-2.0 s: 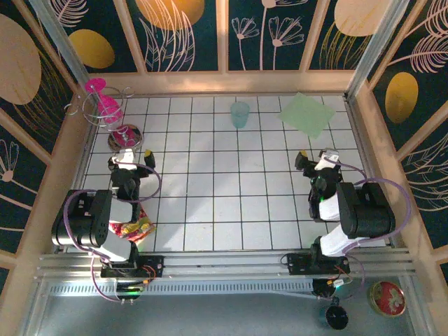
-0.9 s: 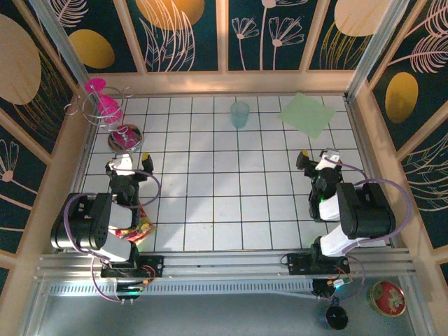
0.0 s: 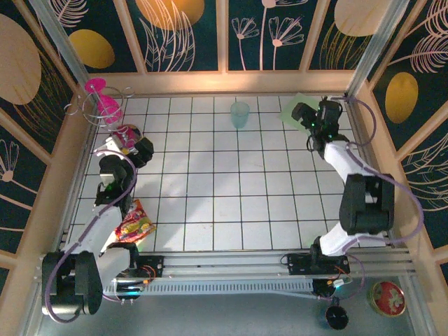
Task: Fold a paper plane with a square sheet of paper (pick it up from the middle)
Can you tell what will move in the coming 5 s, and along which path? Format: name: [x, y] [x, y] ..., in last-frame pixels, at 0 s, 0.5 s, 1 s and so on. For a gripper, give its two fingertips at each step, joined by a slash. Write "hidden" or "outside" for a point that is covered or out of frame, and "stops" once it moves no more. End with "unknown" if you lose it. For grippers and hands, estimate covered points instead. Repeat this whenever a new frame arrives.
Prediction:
green square paper sheet: [307, 115] [307, 115] [307, 115] [300, 120] [265, 149] [250, 161] [243, 166] [242, 165] [241, 165] [239, 164] [236, 163]
robot's left gripper: [126, 149]/[144, 139] [173, 146]/[188, 138] [199, 147]/[214, 139] [199, 148]/[214, 139] [190, 147]/[208, 140] [191, 148]/[206, 141] [214, 158]/[223, 152] [225, 156]/[231, 153] [224, 164]/[227, 162] [222, 166]/[225, 164] [219, 166]/[229, 159]
robot's right gripper: [300, 108]/[319, 121] [305, 111]/[316, 124] [303, 110]/[313, 122] [299, 117]/[310, 128] [263, 151]/[278, 159] [245, 159]/[260, 166] [258, 160]/[265, 164] [259, 162]/[265, 165] [258, 162]/[263, 165] [253, 160]/[258, 163] [248, 160]/[252, 163]

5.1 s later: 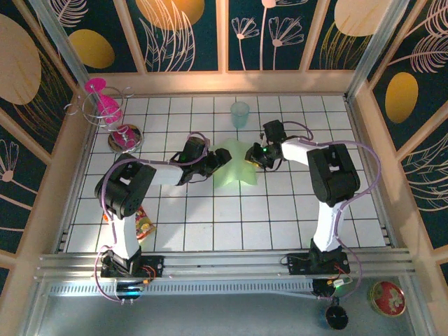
green square paper sheet: [235, 163] [229, 163] [228, 151] [227, 141] [228, 143] [229, 144] [234, 146] [239, 147] [240, 153] [227, 170] [227, 172]
robot's left gripper: [219, 166]/[230, 158] [219, 167]/[230, 159] [220, 167]/[224, 164] [223, 138]/[225, 136] [225, 143]/[226, 140] [223, 146]/[225, 143] [223, 147]/[225, 144] [200, 153]/[208, 142] [189, 154]/[203, 143] [196, 170]/[207, 161] [210, 175]/[220, 169]
robot's right gripper: [246, 160]/[251, 163] [232, 163]/[237, 166] [239, 157]/[244, 161] [244, 133]/[251, 139] [235, 140]/[240, 145] [236, 139]/[238, 142] [238, 142]/[238, 142] [247, 141]/[247, 141] [232, 141]/[232, 141] [227, 163]/[227, 163] [228, 170]/[228, 170]

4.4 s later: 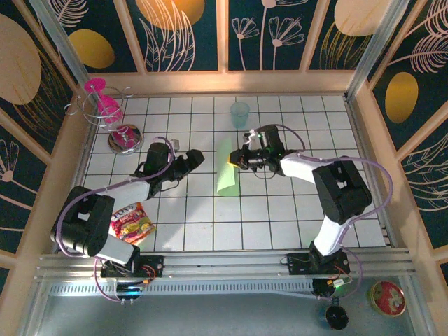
robot's left gripper: [192, 167]/[203, 157] [208, 176]/[219, 169] [213, 175]/[219, 171] [213, 177]/[217, 174] stops
robot's right gripper: [227, 161]/[227, 161] [228, 169]/[228, 169] [229, 171]/[229, 171] [232, 165]/[236, 168] [243, 161]/[248, 164] [240, 163]/[245, 165] [240, 164]/[243, 166] [239, 163]/[243, 166] [236, 163]/[239, 165] [231, 167]/[235, 169] [230, 168]/[233, 169]

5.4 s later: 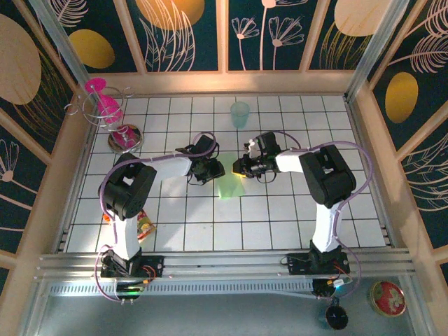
robot's left gripper: [212, 179]/[220, 176] [208, 171]/[219, 166] [220, 159]/[225, 157] [228, 166]/[230, 166] [227, 172]/[228, 171] [227, 173]/[228, 173] [219, 172]/[219, 172] [216, 166]/[217, 166] [223, 169]/[224, 169] [206, 162]/[207, 162] [228, 164]/[229, 164]

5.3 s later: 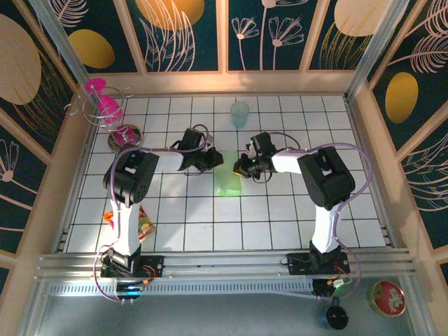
robot's left gripper: [221, 162]/[222, 162] [206, 149]/[207, 149] [222, 156]/[223, 156] [211, 149]/[212, 148] [212, 149]/[213, 149] [223, 173]/[224, 172] [223, 175]/[223, 175] [204, 175]/[204, 174] [223, 178]/[224, 177] [211, 186]/[212, 186] [226, 178]/[227, 177]

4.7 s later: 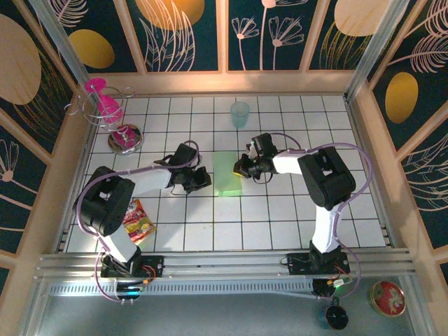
robot's left gripper: [208, 184]/[210, 184] [227, 184]/[228, 184] [217, 195]/[218, 195] [208, 187]/[210, 187] [217, 170]/[222, 168] [222, 168]/[226, 166] [219, 173]/[224, 171] stops
robot's right gripper: [235, 175]/[235, 175] [235, 175]/[235, 175] [235, 175]/[235, 175] [233, 172]/[235, 172] [232, 157]/[238, 160] [243, 171]/[249, 176] [239, 171]/[246, 176] [236, 180]/[242, 185] [234, 186]/[241, 190] [236, 185]/[243, 189] [236, 185]/[239, 187]

